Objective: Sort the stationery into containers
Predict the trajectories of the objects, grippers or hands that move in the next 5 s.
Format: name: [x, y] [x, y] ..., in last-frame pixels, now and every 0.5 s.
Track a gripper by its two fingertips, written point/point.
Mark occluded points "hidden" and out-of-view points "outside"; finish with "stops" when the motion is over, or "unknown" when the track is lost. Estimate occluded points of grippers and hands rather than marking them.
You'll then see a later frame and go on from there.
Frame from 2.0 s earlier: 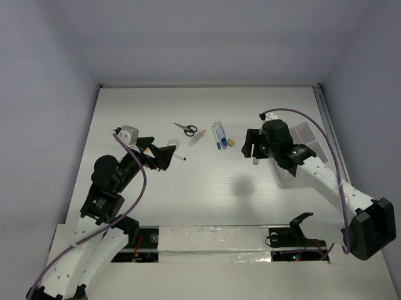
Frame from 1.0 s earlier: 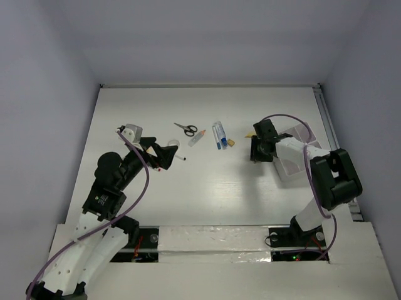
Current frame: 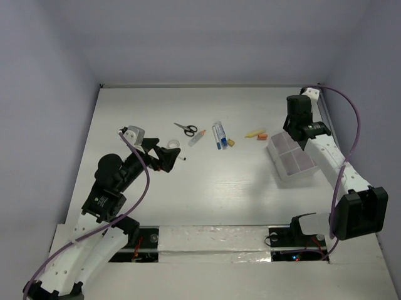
robot's right gripper: [294, 123]/[296, 124] [304, 128]/[306, 129] [303, 130]/[312, 131] [274, 117]/[281, 117] [233, 139]/[241, 137] [228, 143]/[236, 141] [229, 143]/[232, 142] [240, 134]/[243, 133] [289, 130]/[293, 131] [303, 132]/[307, 133] [306, 132]/[314, 134]

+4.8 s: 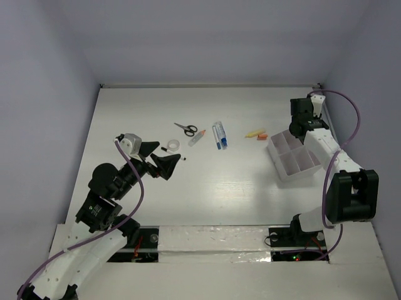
clear glue bottle with blue cap: [221, 135] [221, 135] [221, 135] [221, 135] [221, 135] [221, 135] [224, 134] [225, 134] [228, 132] [234, 131] [238, 141]
robot's left gripper: [160, 142]/[180, 154] [161, 142]/[181, 153] [162, 142]/[182, 153] [162, 142]/[182, 153] [162, 142]/[182, 153] [162, 142]/[182, 153] [162, 142]/[182, 152] [162, 142]/[182, 152] [162, 142]/[182, 152] [164, 142]/[184, 152] [193, 135]/[206, 139]
robot's right gripper: [307, 132]/[312, 134] [292, 125]/[302, 127] [231, 126]/[242, 125] [218, 134]/[227, 133] [220, 134]/[228, 133] [223, 142]/[232, 141] [228, 142]/[232, 141] [229, 141]/[235, 140] [229, 137]/[233, 136] [235, 136]/[239, 135] [242, 153]/[245, 152]

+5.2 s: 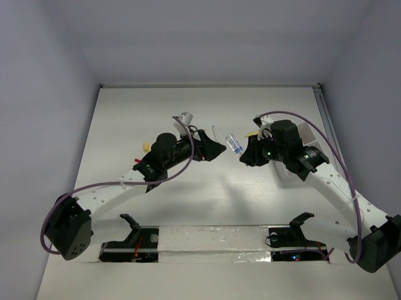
clear glue bottle with blue cap: [237, 149] [237, 154] [237, 149] [237, 151] [239, 152] [252, 140] hidden [293, 136] [292, 141] hidden hidden
robot's left gripper: [211, 144]/[224, 146] [223, 137]/[235, 138] [225, 136]/[235, 137] [227, 139]/[233, 140] [224, 146]/[230, 147] [194, 129]/[208, 133] [169, 145]/[182, 152] [156, 145]/[176, 154] [155, 146]/[176, 154] [155, 144]/[176, 151] [157, 143]/[179, 150]
robot's right gripper: [239, 159]/[243, 158] [237, 162]/[240, 160] [238, 158]/[242, 157] [240, 156]/[244, 154] [239, 150]/[242, 149] [252, 138]/[256, 138] [294, 129]/[299, 130] [295, 132]/[300, 133] [290, 137]/[299, 138] [268, 117]/[273, 117] [225, 123]/[230, 122]

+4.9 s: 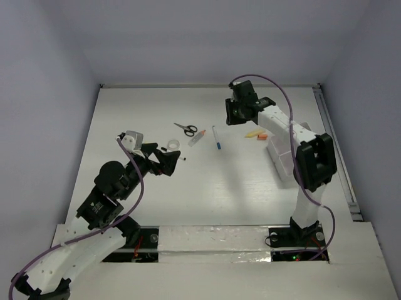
clear tape roll: [174, 145] [174, 145] [174, 145] [174, 145] [174, 144] [189, 130] hidden hidden hidden [278, 149] hidden
robot's left gripper: [158, 143]/[180, 151] [156, 142]/[178, 148] [144, 140]/[168, 143] stops
robot's right gripper: [228, 122]/[232, 122] [221, 125]/[229, 124] [172, 134]/[178, 132] [175, 140]/[180, 138] [178, 142]/[178, 142] [195, 127]/[195, 127] [275, 131]/[275, 131] [286, 140]/[286, 140] [287, 142]/[287, 142] [284, 141]/[289, 141] [236, 121]/[240, 121]

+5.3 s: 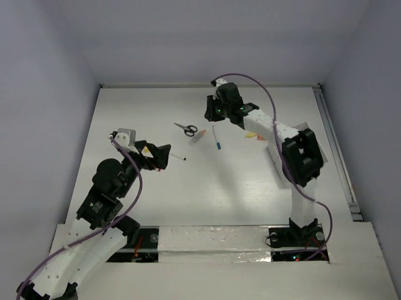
black-handled scissors: [187, 129] [187, 129] [187, 129] [183, 126] [193, 128] [216, 134] [228, 137] [231, 138] [233, 135] [237, 130] hidden
robot's left gripper: [146, 141]/[170, 144] [148, 141]/[171, 145] [148, 141]/[171, 145] [147, 141]/[170, 144] [156, 139]/[174, 142] [210, 134]/[218, 136] [227, 129]/[231, 130] [221, 130]/[233, 132] [234, 129]/[235, 129] [239, 122]/[240, 122] [280, 124]/[281, 124]
robot's right gripper: [206, 116]/[209, 115] [191, 125]/[194, 124] [195, 128]/[197, 127] [191, 126]/[191, 126] [200, 120]/[200, 120] [231, 138]/[231, 138] [239, 141]/[239, 141] [242, 141]/[242, 141] [240, 142]/[240, 142] [246, 142]/[256, 142] [296, 136]/[304, 138]

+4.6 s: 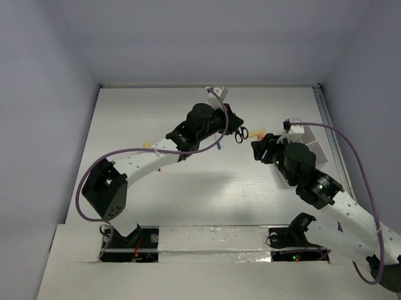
black-handled scissors: [239, 128] hidden hidden hidden [268, 137] [263, 145] [256, 152] [255, 153] [256, 153] [262, 149] [269, 143]
robot's left gripper: [242, 120]/[243, 121] [289, 128]/[290, 128] [312, 135]/[313, 135] [309, 145]/[309, 146] [276, 118]/[277, 119] [265, 149]/[265, 149] [265, 147]/[265, 146] [265, 145]/[264, 145] [264, 145]/[264, 145] [258, 121]/[253, 131] [210, 99]/[228, 110]
robot's right gripper: [253, 141]/[262, 141] [304, 136]/[311, 138] [307, 138]/[314, 141] [314, 142]/[318, 143] [278, 149]/[287, 145] [266, 157]/[277, 147] [259, 156]/[270, 149] [251, 156]/[258, 153] [251, 151]/[252, 151] [257, 148]/[257, 148] [267, 142]/[267, 142]

